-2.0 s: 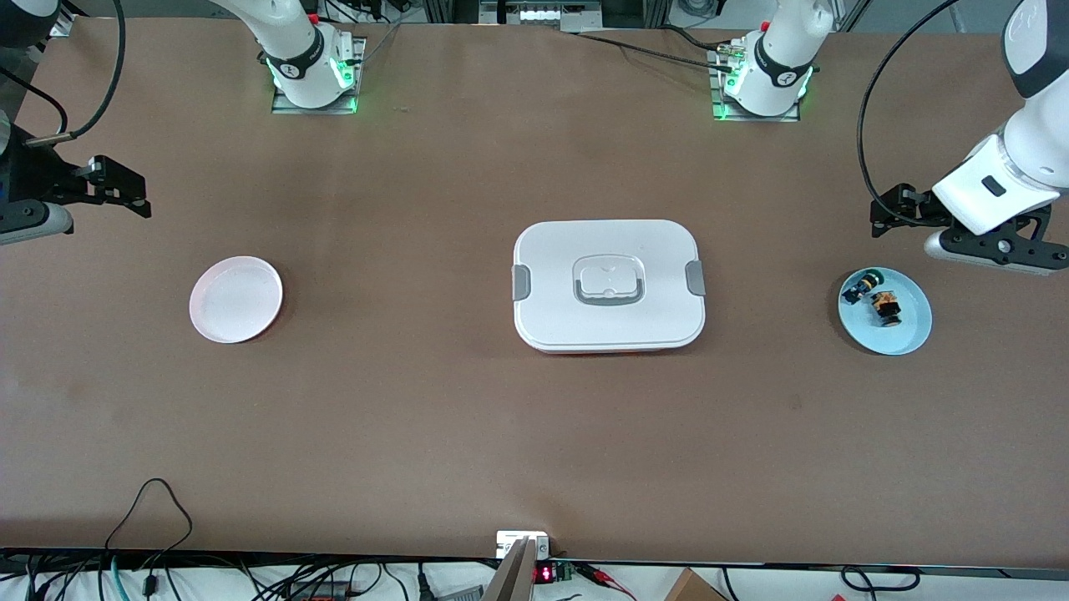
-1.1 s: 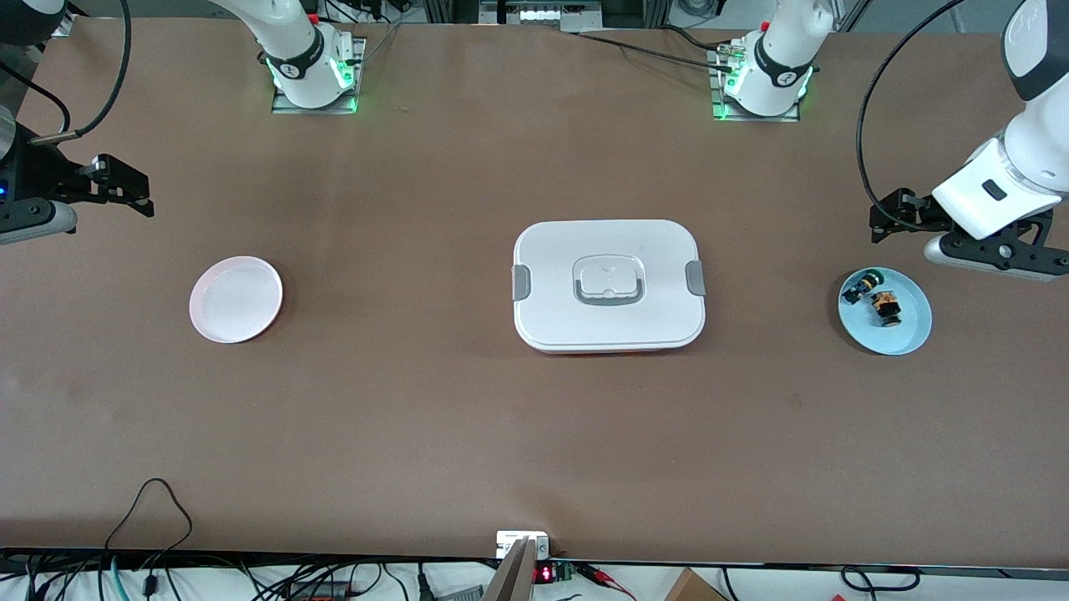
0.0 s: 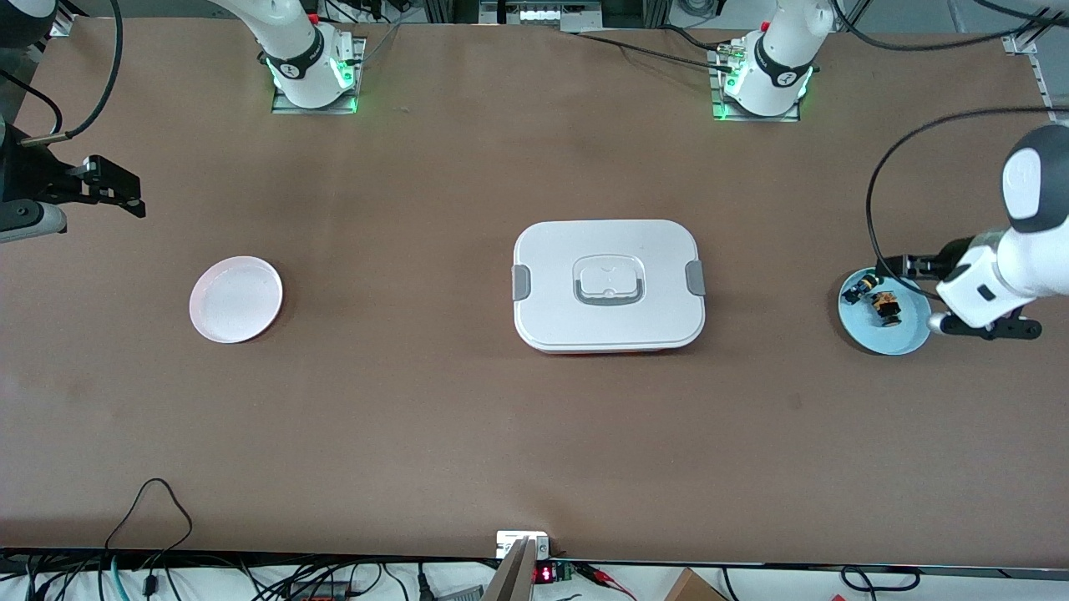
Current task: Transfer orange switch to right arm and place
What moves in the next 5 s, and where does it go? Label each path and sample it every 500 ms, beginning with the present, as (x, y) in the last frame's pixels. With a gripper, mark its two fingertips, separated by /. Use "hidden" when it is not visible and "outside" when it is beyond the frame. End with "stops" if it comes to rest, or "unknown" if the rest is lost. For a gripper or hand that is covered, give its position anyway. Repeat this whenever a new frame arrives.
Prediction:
robot's left gripper: (878, 270)/(934, 273) (878, 301)/(929, 301) (889, 312)/(935, 313) (879, 307)/(923, 308) (878, 306)/(923, 311) (880, 283)/(916, 310) (894, 291)/(918, 330) (903, 294)/(918, 335) (883, 289)/(895, 331) stops

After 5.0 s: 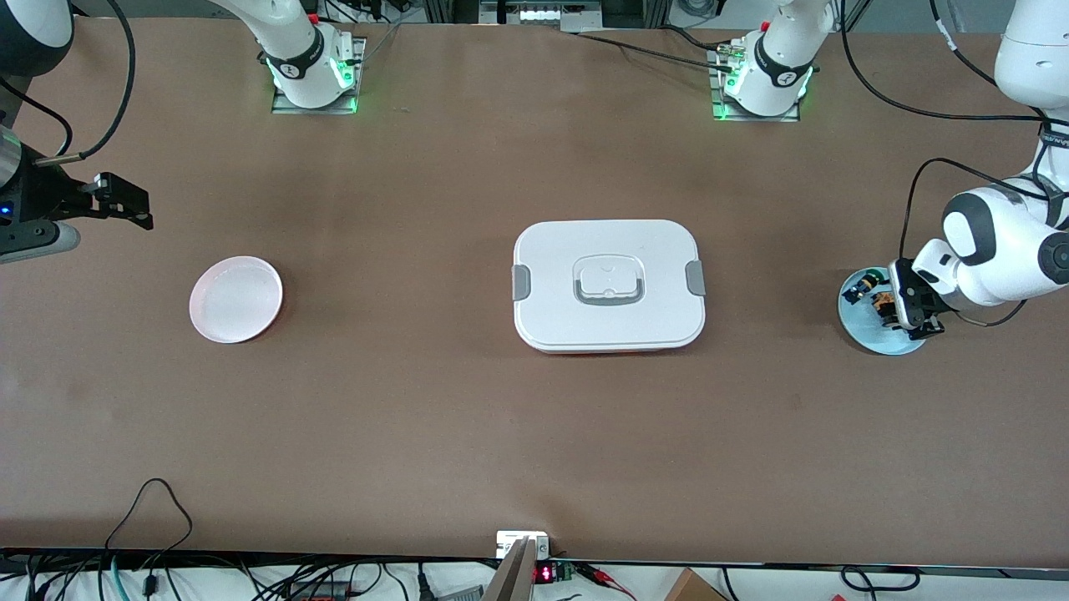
orange and black switch: (887, 307) (884, 305) (874, 303) (826, 299) (778, 295) (708, 287) (632, 278) (555, 268) (527, 261) (521, 256) (516, 250)
robot's left gripper: (886, 286)/(896, 327) (880, 289)/(888, 324) (882, 295)/(889, 327) (890, 306)/(893, 343) (796, 275)/(794, 315) (671, 248)/(664, 295) (548, 244)/(548, 293) (529, 242)/(529, 290) (515, 229)/(514, 277) stops
robot's right gripper: (78, 239)/(148, 226) (78, 240)/(148, 226) (78, 240)/(148, 227) (93, 251)/(161, 237) (125, 255)/(184, 228) (257, 255)/(288, 227) (342, 262)/(347, 242) (423, 262)/(420, 247) (475, 272)/(464, 257) (505, 261)/(494, 246) (522, 248)/(512, 230)

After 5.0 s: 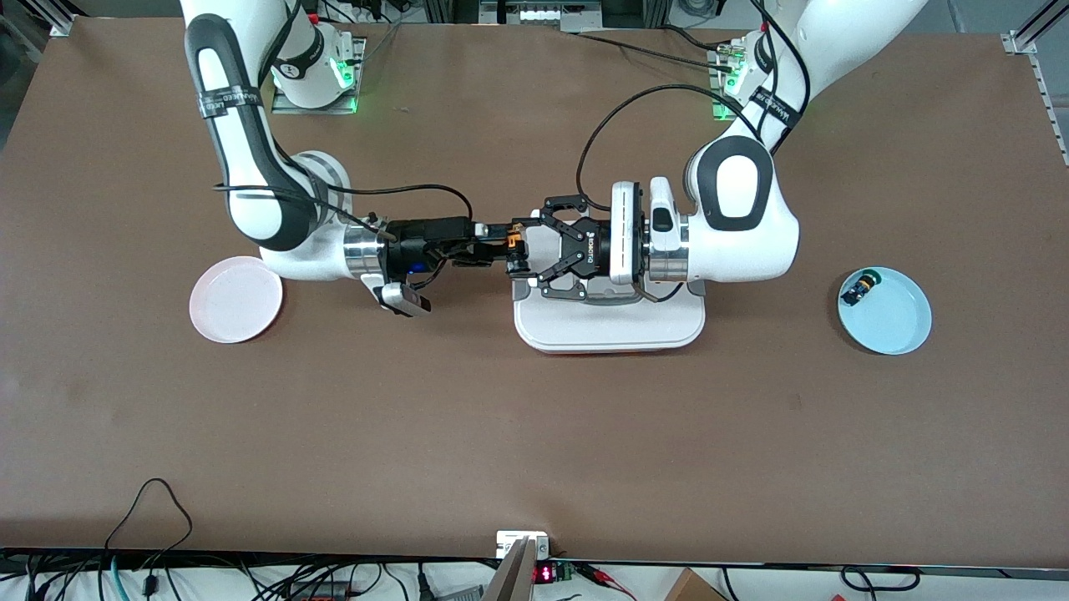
orange and black switch: (516, 250) (516, 250) (515, 251) (509, 252) (492, 256) (424, 269) (355, 270) (287, 272) (242, 277) (211, 282) (217, 292)
robot's left gripper: (513, 227)/(511, 274) (513, 227)/(511, 274) (513, 227)/(511, 275) (512, 226)/(510, 274) (513, 213)/(510, 276) (572, 174)/(563, 241) (671, 149)/(668, 213) (730, 154)/(765, 204) (791, 202)/(841, 245) (791, 210)/(841, 252) (823, 209)/(883, 239)
robot's right gripper: (520, 249)/(509, 231) (525, 247)/(516, 230) (529, 244)/(523, 233) (528, 243)/(524, 234) (513, 247)/(507, 238) (439, 263)/(427, 255) (363, 268)/(358, 260) (284, 269)/(289, 260) (220, 273)/(234, 264) (185, 280)/(205, 272) (209, 294)/(228, 288)

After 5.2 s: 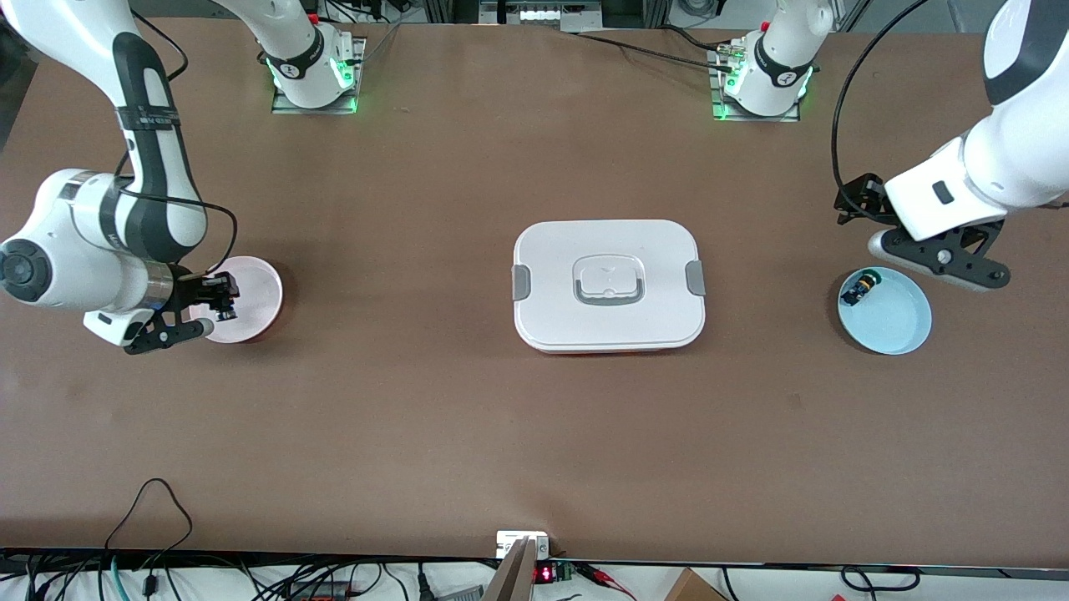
orange and black switch: (224, 296) (239, 299) stops
robot's left gripper: (842, 218)/(907, 241) (862, 211)/(930, 222) (856, 224)/(921, 224) stops
robot's right gripper: (215, 299)/(234, 293) (229, 305)/(248, 300) (235, 301)/(253, 297) (236, 300)/(254, 296) (222, 303)/(260, 295) (200, 307)/(247, 293) (154, 281)/(209, 263) (103, 258)/(168, 238) (108, 256)/(175, 234) (109, 238)/(175, 216) (119, 222)/(180, 199)

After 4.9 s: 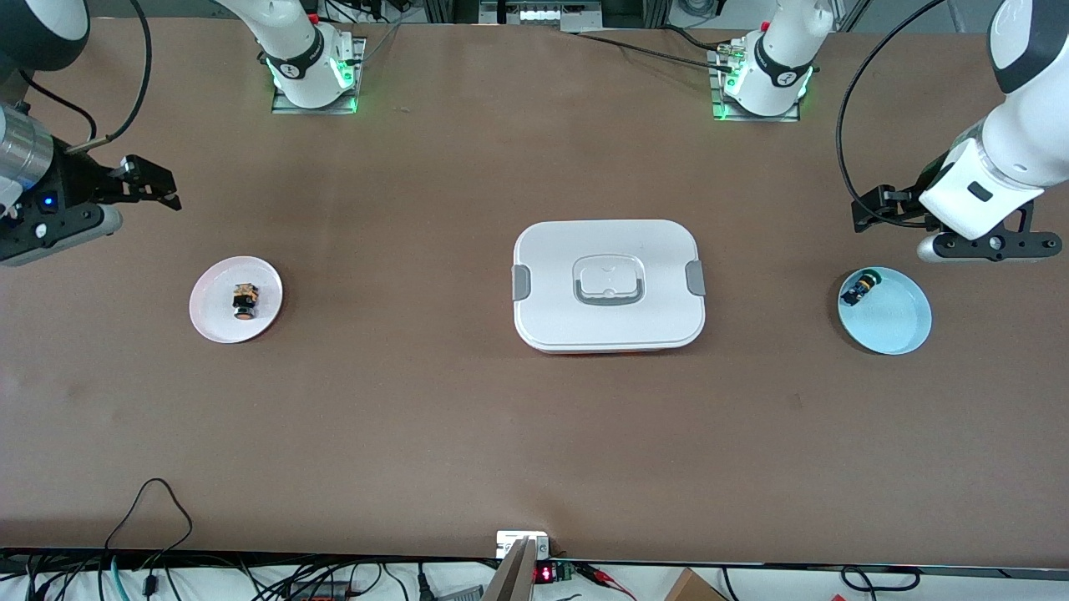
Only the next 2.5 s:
robot's right gripper: (112, 230)/(175, 207) (124, 208)/(188, 186) (118, 206)/(183, 190) (114, 213)/(179, 198) (113, 234)/(179, 219) (112, 235)/(178, 219)

